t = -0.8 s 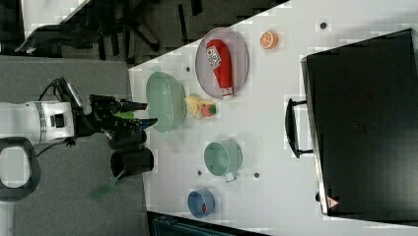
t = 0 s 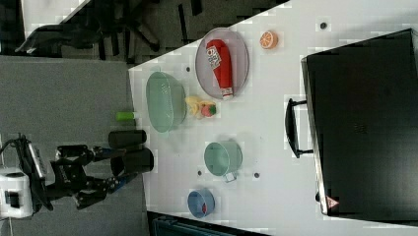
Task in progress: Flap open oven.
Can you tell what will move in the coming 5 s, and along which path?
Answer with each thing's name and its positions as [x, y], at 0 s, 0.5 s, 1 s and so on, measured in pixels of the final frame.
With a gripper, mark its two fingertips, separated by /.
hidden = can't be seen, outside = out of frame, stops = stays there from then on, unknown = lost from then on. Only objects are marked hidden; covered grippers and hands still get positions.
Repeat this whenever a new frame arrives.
oven door with black handle: [307, 129] [307, 129] [307, 129] [307, 129] [307, 129] [307, 129] [304, 129] [299, 128] [296, 127] stops
black robot gripper: [125, 152]/[137, 174] [159, 145]/[168, 159] [193, 138]/[199, 143] [228, 135]/[233, 137] [263, 132]/[267, 135] [298, 130]/[301, 132] [303, 129]/[305, 130] [295, 128]/[297, 130] [289, 128]/[290, 130] [284, 131]/[286, 133] [279, 128]/[281, 129]

